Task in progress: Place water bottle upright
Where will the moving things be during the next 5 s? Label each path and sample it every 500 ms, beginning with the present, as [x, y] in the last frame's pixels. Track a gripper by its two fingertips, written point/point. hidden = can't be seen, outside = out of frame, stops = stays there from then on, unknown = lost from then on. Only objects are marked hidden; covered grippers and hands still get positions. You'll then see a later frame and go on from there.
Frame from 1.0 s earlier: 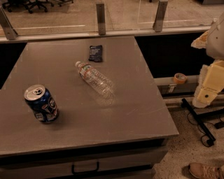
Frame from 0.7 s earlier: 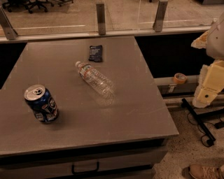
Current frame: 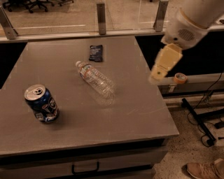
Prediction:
clear plastic water bottle: [96, 78] [96, 78] [96, 78] [96, 78] [96, 78] [96, 78] [96, 78] [96, 78] [96, 78] [96, 77] [86, 76]
robot gripper with yellow fingers: [152, 81]/[162, 41] [134, 76]/[150, 41] [115, 71]/[137, 41] [98, 69]/[127, 43] [83, 71]/[121, 51] [71, 75]/[110, 55] [68, 80]/[104, 61] [71, 82]/[99, 66] [80, 80]/[92, 70] [79, 79]/[91, 68] [66, 73]/[78, 62]

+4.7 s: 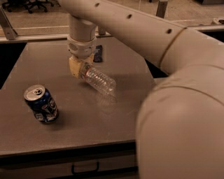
clear plastic water bottle: [96, 77] [81, 76] [79, 69] [84, 57] [83, 54] [81, 54] [79, 55] [79, 60] [78, 65] [79, 70] [80, 69]
robot gripper with yellow fingers: [78, 77]/[90, 67] [60, 71]/[72, 59] [58, 60]/[70, 47] [64, 47]/[75, 33] [65, 43]/[75, 28] [64, 45]/[73, 28] [62, 46]/[72, 29] [63, 52]/[72, 35] [64, 58]/[73, 41] [64, 68]/[73, 47] [69, 83]/[78, 41]

